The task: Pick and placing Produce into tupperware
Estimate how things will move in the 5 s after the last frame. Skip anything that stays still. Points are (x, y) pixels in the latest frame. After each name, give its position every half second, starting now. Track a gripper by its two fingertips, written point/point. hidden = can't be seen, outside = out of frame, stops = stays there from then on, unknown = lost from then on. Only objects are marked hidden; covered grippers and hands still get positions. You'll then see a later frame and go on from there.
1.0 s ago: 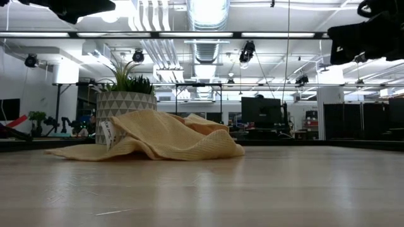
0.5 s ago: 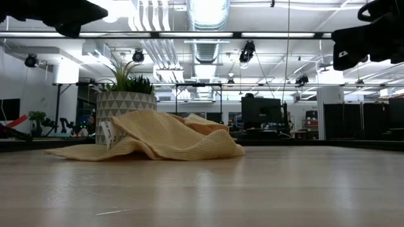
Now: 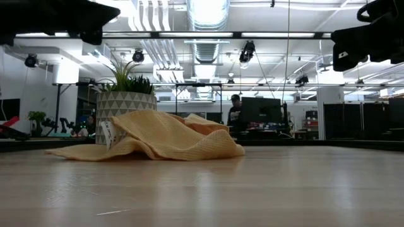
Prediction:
robot's left gripper: (116, 9)/(116, 9) (97, 31)/(97, 31) (88, 47)/(88, 47) (89, 54)/(89, 54) stops
robot's right gripper: (332, 36)/(332, 36) (332, 41)/(332, 41) (328, 38)/(327, 38) (326, 45)/(326, 45) (322, 56)/(322, 56) (326, 50)/(326, 50) (317, 61)/(317, 61) (320, 57)/(320, 57) stops

